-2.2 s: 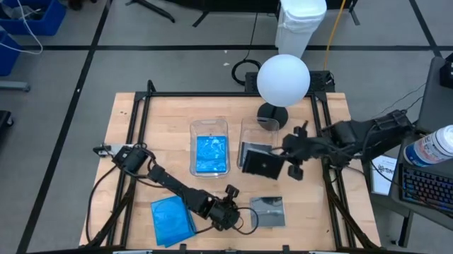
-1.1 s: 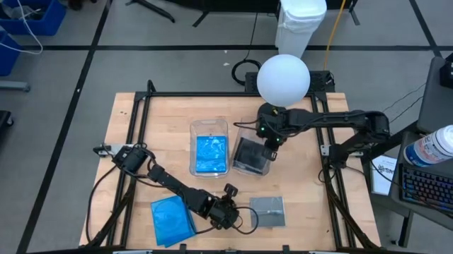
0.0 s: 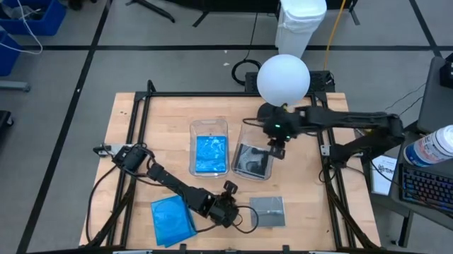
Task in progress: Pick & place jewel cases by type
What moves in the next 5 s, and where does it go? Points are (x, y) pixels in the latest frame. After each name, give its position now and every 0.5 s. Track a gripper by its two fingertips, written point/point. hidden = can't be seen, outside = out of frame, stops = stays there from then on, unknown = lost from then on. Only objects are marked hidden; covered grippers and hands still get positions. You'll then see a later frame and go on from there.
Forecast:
blue flat case: (174, 219) (174, 219) (174, 219) (174, 219) (174, 219) (174, 219) (174, 219) (174, 219) (174, 219) (184, 222) (187, 222)
robot's left gripper: (237, 200)/(236, 201) (212, 192)/(212, 192) (172, 193)/(172, 194) (152, 199)/(155, 202) (147, 190)/(158, 199) (140, 207)/(152, 216) (147, 192)/(158, 202) (139, 195)/(149, 208) (137, 216)/(142, 223) (152, 224)/(155, 228) (158, 222)/(160, 226)
robot's right gripper: (267, 144)/(268, 138) (273, 165)/(273, 165) (256, 184)/(256, 184) (254, 181)/(254, 181) (254, 179)/(254, 179) (254, 180)/(254, 180) (256, 186)/(256, 186) stops

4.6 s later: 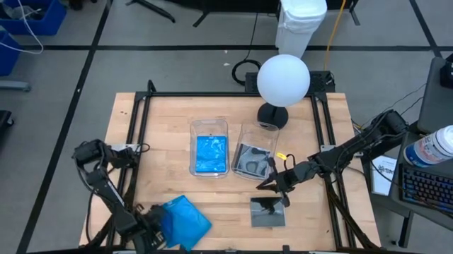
robot's left gripper: (154, 225)/(157, 229) (160, 221)/(162, 225) (160, 216)/(162, 220) (147, 207)/(150, 211) (151, 210)/(153, 214) (157, 210)/(158, 215) (157, 211)/(158, 216) stops
robot's right gripper: (256, 189)/(256, 189) (256, 190)/(256, 190) (253, 209)/(252, 209) (234, 232)/(233, 232) (224, 226)/(224, 219) (217, 230)/(218, 224) (218, 227)/(220, 220) (221, 222)/(224, 215) (218, 221)/(221, 213) (214, 224)/(217, 217) (212, 227)/(215, 219)

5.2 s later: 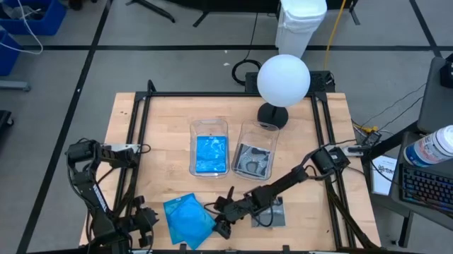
blue flat case: (193, 222) (193, 222) (193, 222) (194, 221) (195, 220) (191, 222) (188, 224) (191, 181) (203, 143) (208, 147) (210, 151)
robot's left gripper: (158, 214)/(159, 219) (159, 216)/(160, 221) (168, 237)/(168, 243) (183, 238)/(182, 243) (186, 235)/(185, 240) (180, 236)/(179, 241) (173, 240)/(173, 246) (173, 240)/(173, 246) (173, 233)/(173, 239) (166, 236)/(166, 242) (167, 232)/(167, 238)
robot's right gripper: (213, 231)/(216, 223) (214, 231)/(216, 224) (213, 228)/(215, 220) (212, 229)/(214, 221) (212, 229)/(213, 223) (209, 228)/(209, 226) (208, 229)/(208, 227) (209, 200)/(209, 198) (216, 152)/(217, 152) (213, 162)/(214, 162) (214, 161)/(215, 161)

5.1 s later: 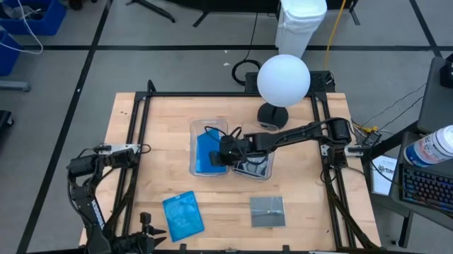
robot's left gripper: (167, 232)/(166, 238) (166, 232)/(166, 238) (172, 228)/(172, 233) (186, 220)/(186, 226) (201, 223)/(201, 228) (212, 210)/(212, 215) (224, 215)/(223, 220) (243, 226)/(242, 230) (254, 227)/(250, 235) (254, 226)/(248, 234) (253, 224)/(247, 232)
robot's right gripper: (214, 162)/(216, 162) (210, 164)/(216, 163) (216, 169)/(221, 163) (252, 190)/(253, 179) (257, 200)/(256, 196) (257, 197)/(257, 197) (270, 210)/(270, 210) (274, 210)/(274, 210) (281, 194)/(281, 194) (286, 187)/(286, 187) (282, 193)/(282, 193)

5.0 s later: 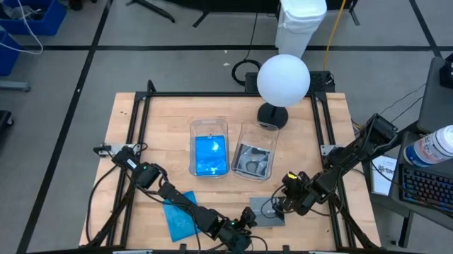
silver-gray flat case: (268, 212) (271, 217) (269, 217) (269, 217) (268, 220) (267, 221) (266, 222) (265, 222) (263, 222) (262, 222) (259, 220)
robot's left gripper: (253, 224)/(247, 232) (255, 214)/(250, 222) (258, 212)/(254, 219) (253, 218)/(249, 224) (255, 216)/(252, 222) (257, 214)/(254, 220) (252, 220)/(248, 226) (250, 215)/(247, 222) (243, 196)/(242, 204) (244, 202)/(243, 209) (242, 215)/(239, 223)
robot's right gripper: (282, 193)/(282, 193) (276, 204)/(276, 204) (274, 205)/(274, 205) (274, 207)/(274, 207) (273, 210)/(273, 210) (272, 210)/(272, 210) (271, 211)/(271, 211) (269, 207)/(269, 207) (275, 244)/(275, 244) (280, 240)/(280, 240) (276, 223)/(276, 223)

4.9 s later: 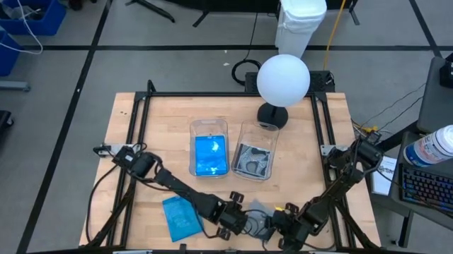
robot's right gripper: (277, 225)/(277, 225) (275, 206)/(275, 206) (275, 212)/(275, 212) (279, 220)/(279, 220) (273, 229)/(274, 225) (272, 221)/(276, 217) (266, 225)/(269, 223) (263, 224)/(265, 222) stops

